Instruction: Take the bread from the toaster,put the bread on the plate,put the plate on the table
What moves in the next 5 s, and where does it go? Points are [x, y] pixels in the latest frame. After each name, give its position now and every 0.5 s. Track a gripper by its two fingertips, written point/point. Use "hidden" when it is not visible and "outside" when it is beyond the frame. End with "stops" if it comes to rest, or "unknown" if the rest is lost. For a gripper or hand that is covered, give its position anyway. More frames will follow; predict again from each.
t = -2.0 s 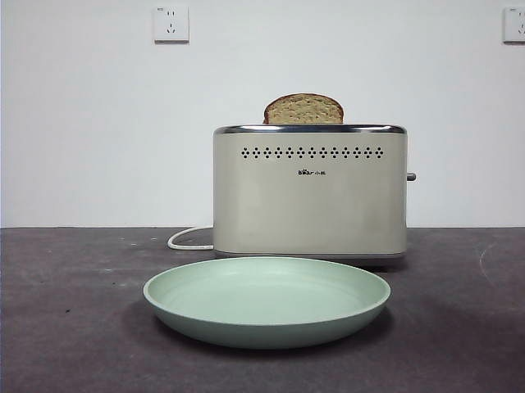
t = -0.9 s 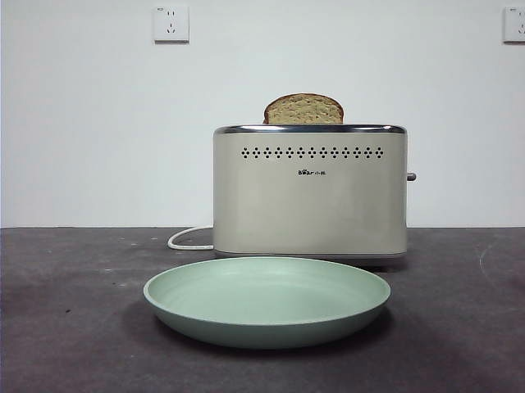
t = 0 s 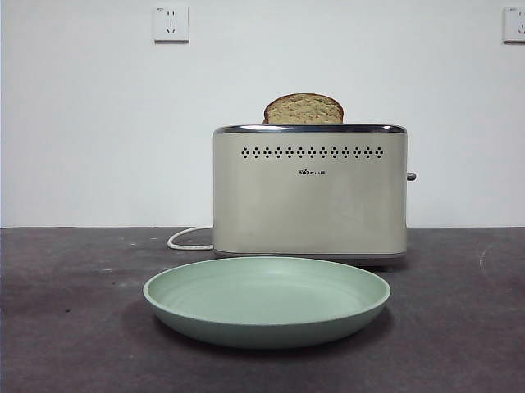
slice of bread: [304, 147] [304, 147] [304, 147] [304, 147] [304, 147] [304, 147] [303, 147] [300, 146] [292, 56] [227, 12] [153, 0]
left gripper: outside outside outside [202, 4]/[161, 37] [276, 67]/[234, 92] [308, 93]/[267, 107] [305, 118]/[275, 118] [294, 118]/[286, 116] [283, 21]/[278, 19] outside outside

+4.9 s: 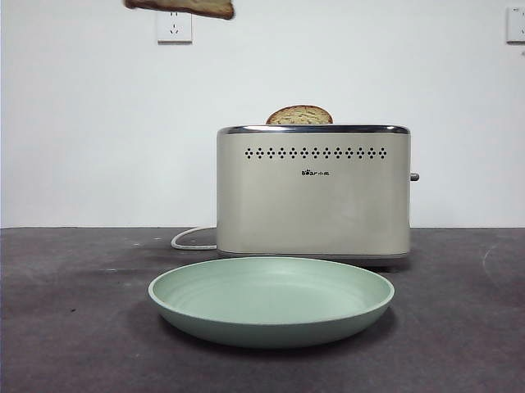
slice of bread: [182, 0] [81, 0] [10, 0] [18, 0] [25, 0] [40, 2] [46, 20] [68, 68] [86, 130] [93, 177] [106, 186]
light green plate: [267, 301] [267, 301] [267, 301] [266, 301] [262, 302] [258, 300] [230, 268] [154, 212] [103, 182] [104, 192] [120, 195]
left gripper: outside outside outside outside outside outside outside outside [82, 68]/[69, 74] [104, 118]/[64, 147] outside
right gripper: outside [436, 52]/[502, 119] [363, 170]/[431, 219] [340, 267]/[395, 298] [356, 293]/[378, 295] [349, 280]/[359, 278] [325, 245]/[334, 243] [264, 201]/[272, 200] [224, 174]/[233, 174] [229, 179]/[237, 178] [242, 184]/[250, 183]

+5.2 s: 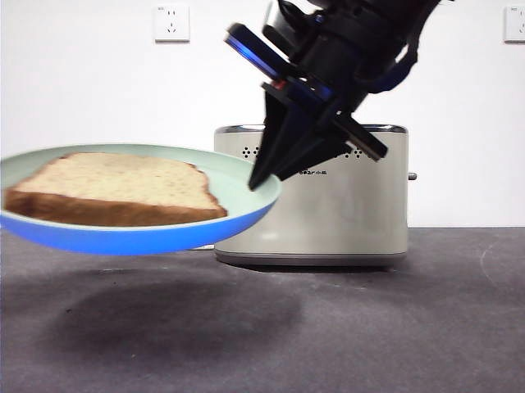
slice of bread: [115, 190] [237, 221] [243, 288] stops
light green plate: [133, 199] [248, 226] [252, 293] [250, 297] stops
right gripper: [252, 188]/[260, 188] [338, 215]/[346, 213] [341, 274]/[357, 276] [337, 232]/[377, 254] [379, 33]/[413, 80] outside outside outside outside outside outside

